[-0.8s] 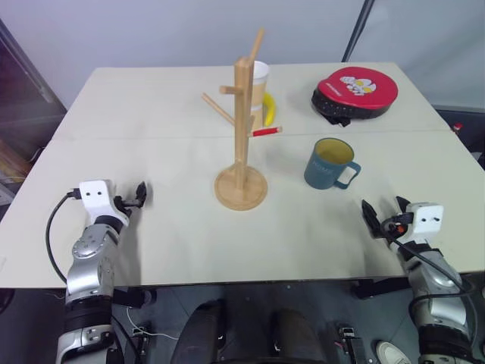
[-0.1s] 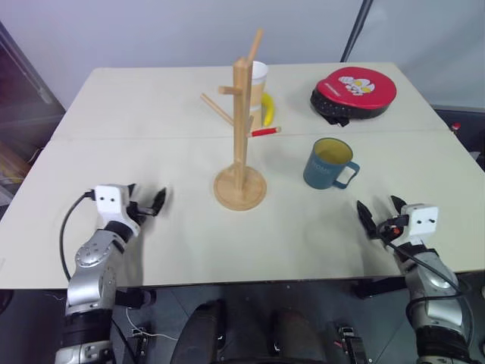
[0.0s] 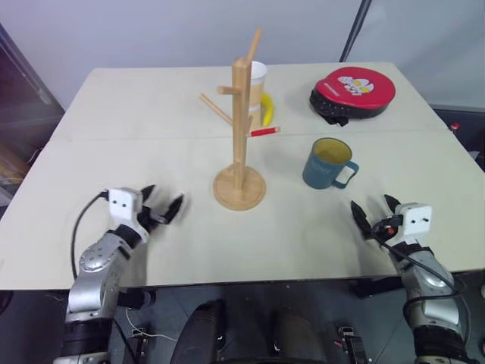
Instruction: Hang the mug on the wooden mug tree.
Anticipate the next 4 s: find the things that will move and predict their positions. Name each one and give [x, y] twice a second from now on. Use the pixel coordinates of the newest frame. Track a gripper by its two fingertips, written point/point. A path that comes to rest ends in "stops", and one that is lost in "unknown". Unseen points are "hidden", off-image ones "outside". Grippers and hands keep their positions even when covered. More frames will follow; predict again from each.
blue mug with yellow interior: [330, 163] [330, 163] [329, 162] [328, 161] [331, 170] [304, 167] [278, 161] [268, 159] [257, 157]
left gripper: [155, 184]/[183, 194] [217, 209]/[235, 239] [225, 203]/[242, 235] [233, 197]/[249, 231] [233, 196]/[251, 230] [225, 185]/[244, 219] [216, 173]/[236, 205] [208, 165]/[229, 196] [200, 158]/[223, 187]
right gripper: [351, 200]/[384, 194] [331, 189]/[363, 181] [335, 180]/[369, 175] [339, 172]/[374, 168] [348, 172]/[360, 171] [325, 155]/[330, 151] [298, 141]/[302, 133] [285, 138]/[288, 131] [271, 135]/[275, 129]

